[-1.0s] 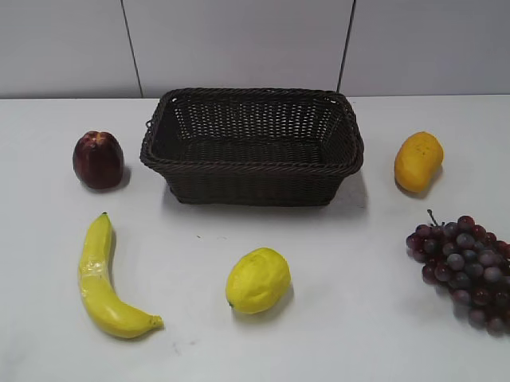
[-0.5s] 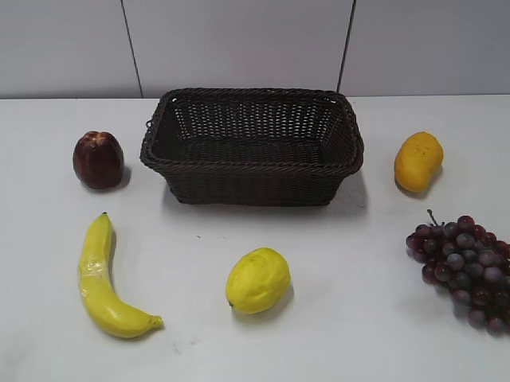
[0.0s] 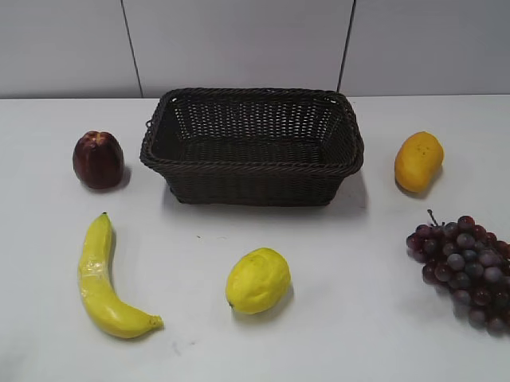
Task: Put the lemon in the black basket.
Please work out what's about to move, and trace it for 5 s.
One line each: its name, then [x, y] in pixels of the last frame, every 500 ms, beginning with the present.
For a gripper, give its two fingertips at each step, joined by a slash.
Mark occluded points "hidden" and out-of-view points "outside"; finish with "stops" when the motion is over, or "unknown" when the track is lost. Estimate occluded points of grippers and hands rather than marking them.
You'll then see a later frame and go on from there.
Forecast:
yellow lemon: [258, 280] [258, 280] [258, 280] [258, 280] [258, 280] [258, 280] [257, 279] [246, 251] [234, 131] [246, 116] [262, 143]
robot's left gripper: outside outside [30, 196]/[84, 213] [222, 208]/[272, 232] [256, 237]/[298, 271] [257, 259]/[295, 295] [259, 263]/[294, 296] [253, 239]/[287, 271] [241, 105]/[275, 132] [256, 94]/[286, 116] [265, 127]/[292, 149]

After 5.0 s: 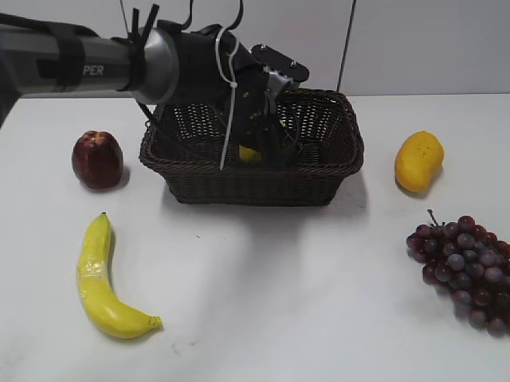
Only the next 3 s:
robot's left gripper: [265, 128]/[292, 149] [256, 113]/[289, 139] [174, 96]/[211, 120] [82, 94]/[123, 105] outside/[2, 182] outside outside

